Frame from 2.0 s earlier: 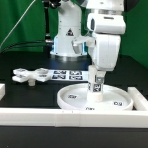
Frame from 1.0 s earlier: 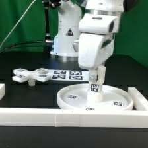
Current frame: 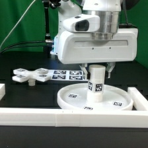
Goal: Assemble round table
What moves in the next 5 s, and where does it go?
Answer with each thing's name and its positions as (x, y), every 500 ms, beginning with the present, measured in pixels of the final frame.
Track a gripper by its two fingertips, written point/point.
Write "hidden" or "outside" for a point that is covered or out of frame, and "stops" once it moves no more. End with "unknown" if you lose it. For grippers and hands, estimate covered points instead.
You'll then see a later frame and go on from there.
gripper: (89, 79)/(104, 78) (88, 78)/(104, 79) (89, 77)/(103, 79) (91, 77)/(102, 80) (90, 74)/(110, 78) (86, 70)/(108, 73) (88, 71)/(112, 73) (85, 72)/(110, 72) (67, 73)/(91, 71) (62, 73)/(85, 71) (34, 69)/(57, 69)

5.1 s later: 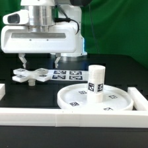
white cross-shaped table base: (31, 76) (31, 76) (31, 76) (31, 76) (31, 76) (31, 76) (31, 76) (31, 76) (41, 72) (58, 67) (88, 60)
gripper: (29, 68)/(52, 68) (27, 68)/(50, 68) (20, 68)/(42, 69) (20, 71)/(42, 71) (20, 71)/(41, 71) (19, 72)/(41, 72) (19, 74)/(40, 74) (19, 76)/(40, 75) (23, 76)/(38, 75) (50, 65)/(65, 65) (81, 59)/(96, 59)

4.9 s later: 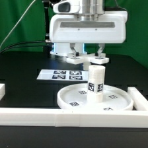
white cross-shaped table base: (87, 60) (89, 60) (96, 52) (99, 49) (99, 52) (99, 57) (98, 62) (97, 65) stops
gripper: (77, 59)/(93, 59) (81, 59)/(97, 59) (88, 47)/(105, 47) (87, 49)/(104, 49) (90, 52)/(107, 51) (89, 54)/(106, 54) (89, 61)/(106, 61) (87, 64)/(104, 64) (87, 64)/(104, 64) (88, 64)/(106, 64) (89, 63)/(106, 65)

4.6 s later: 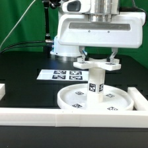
gripper: (89, 64)/(106, 64) (90, 63)/(106, 65) (92, 63)/(103, 66) (96, 63)/(99, 66) (99, 63)/(95, 67) (100, 63)/(93, 67) (103, 53)/(96, 56) (100, 55)/(100, 59) (95, 58)/(112, 62) (91, 58)/(115, 60) (92, 59)/(119, 59)

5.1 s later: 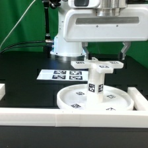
gripper: (92, 59)/(118, 59) (92, 60)/(114, 58) (93, 61)/(108, 58) (90, 64)/(101, 60) (90, 66)/(101, 61) (91, 69)/(99, 65) (89, 68)/(99, 65) (86, 67)/(103, 67) (89, 66)/(107, 68) (90, 66)/(106, 68) (93, 65)/(102, 69)

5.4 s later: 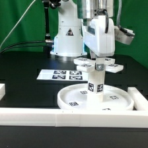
gripper: (95, 65)/(100, 69) (96, 61)/(104, 67) (96, 57)/(108, 62) (93, 58)/(116, 61) (91, 59)/(118, 59) (92, 58)/(116, 56) (92, 59)/(111, 55) (95, 59)/(102, 54) (97, 60)/(96, 55) (99, 62)/(94, 56) (100, 67)/(96, 60)

